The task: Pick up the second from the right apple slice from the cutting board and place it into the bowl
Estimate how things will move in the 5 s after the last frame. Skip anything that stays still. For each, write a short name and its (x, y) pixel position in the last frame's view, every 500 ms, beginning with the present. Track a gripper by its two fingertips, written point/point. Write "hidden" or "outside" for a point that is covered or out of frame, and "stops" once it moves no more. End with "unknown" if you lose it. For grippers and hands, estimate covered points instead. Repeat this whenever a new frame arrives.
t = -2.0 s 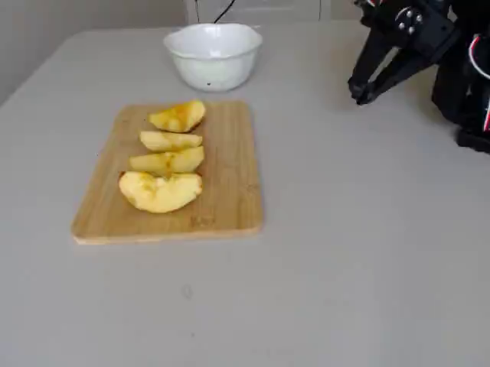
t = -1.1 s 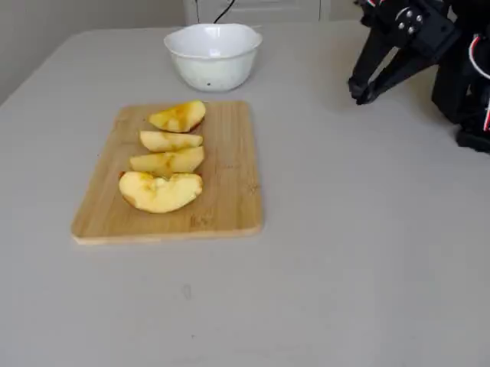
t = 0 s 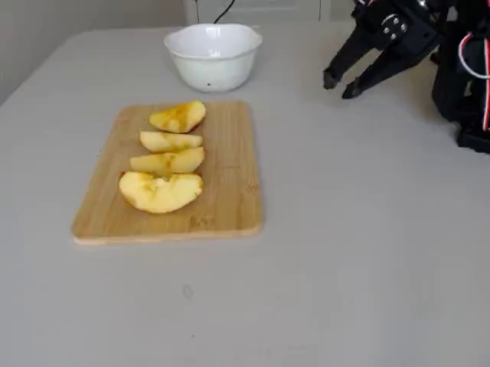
pale apple slice: (171, 141) (171, 141) (171, 141) (171, 141) (170, 140) (168, 136) (166, 137) (166, 136) (166, 136) (163, 132) (155, 83)
black robot gripper: (328, 88)/(344, 98) (309, 60)/(339, 63) (226, 98)/(270, 88) (160, 137)/(213, 114) (175, 150)/(213, 133) (183, 151)/(209, 138) (175, 160)/(210, 135) (162, 139)/(194, 116) (151, 148)/(185, 125) (153, 146)/(170, 129) (139, 96)/(164, 81)

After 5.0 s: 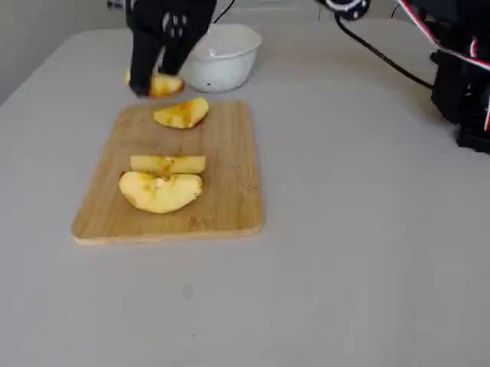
pale apple slice: (155, 83) (181, 16) hidden hidden hidden hidden hidden hidden hidden hidden hidden
black robot gripper: (139, 96)/(164, 81) (166, 26)/(198, 21) (169, 28)/(214, 30) outside outside outside (351, 91)/(356, 97) stops

